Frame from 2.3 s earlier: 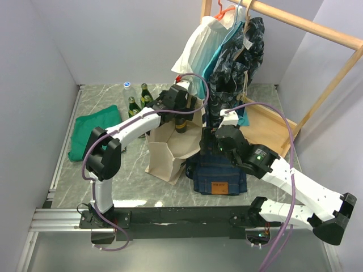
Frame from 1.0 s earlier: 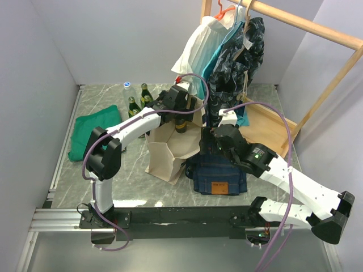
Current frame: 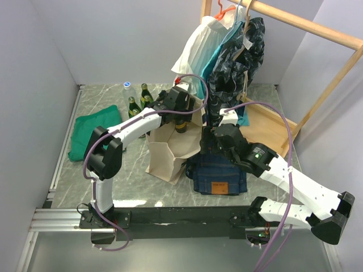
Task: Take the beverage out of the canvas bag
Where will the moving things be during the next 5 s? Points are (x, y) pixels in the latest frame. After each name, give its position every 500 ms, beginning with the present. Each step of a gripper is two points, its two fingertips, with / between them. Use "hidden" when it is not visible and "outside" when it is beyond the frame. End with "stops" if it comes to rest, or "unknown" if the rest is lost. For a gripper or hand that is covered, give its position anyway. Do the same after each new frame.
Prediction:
black and yellow can: (181, 123) (181, 123) (181, 123) (181, 123) (180, 127) (181, 123) (180, 120) (178, 117) (173, 113) (159, 105) (136, 108)
robot's left gripper: (172, 112)/(189, 116) (174, 113)/(187, 115) (175, 113)/(186, 115) (176, 114)/(187, 117) (175, 118)/(187, 121) (176, 115)/(187, 119) (175, 109)/(187, 113) (175, 107)/(187, 112) (167, 101)/(180, 106) (145, 91)/(160, 95) (123, 95)/(139, 96)

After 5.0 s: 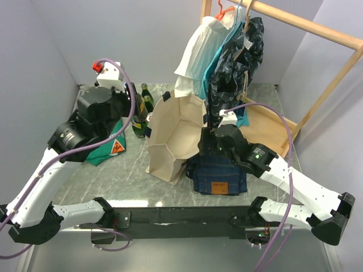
black and yellow can: (137, 108) (121, 111) (121, 118) (127, 127) (132, 133) (136, 134) (140, 136) stops
robot's left gripper: (123, 94)/(140, 95) (109, 99)/(125, 98) (109, 107)/(124, 105) (117, 117)/(130, 115) (125, 122)/(138, 121) (130, 122)/(142, 122) (130, 127)/(142, 126) (134, 127)/(146, 127) stops

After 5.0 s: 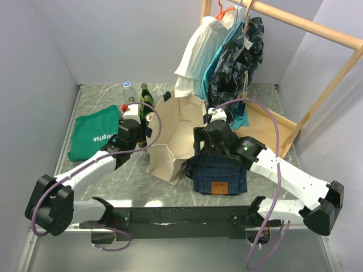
robot's left gripper: (134, 129)/(146, 128) (134, 128)/(146, 128) (135, 128)/(147, 127) (135, 128)/(148, 127) (134, 127)/(152, 126) (135, 125)/(153, 124) (136, 115)/(155, 115) (135, 106)/(155, 106) (137, 103)/(157, 106) (138, 105)/(158, 108) (117, 112)/(135, 107)
robot's right gripper: (195, 145)/(214, 142) (195, 145)/(214, 142) (195, 145)/(214, 142) (195, 145)/(214, 142) (194, 143)/(214, 141) (196, 143)/(215, 141) (200, 141)/(220, 139) (208, 134)/(229, 133) (221, 134)/(243, 135) (241, 130)/(262, 136) (248, 123)/(266, 134)

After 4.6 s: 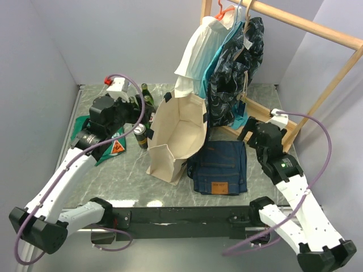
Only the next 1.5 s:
robot's left gripper: (134, 106)/(153, 107) (113, 114)/(131, 107) (88, 118)/(105, 111) (95, 122)/(112, 118)
robot's right gripper: (244, 129)/(264, 137) (250, 124)/(267, 136) (262, 131)/(278, 145) (255, 133)/(272, 143)

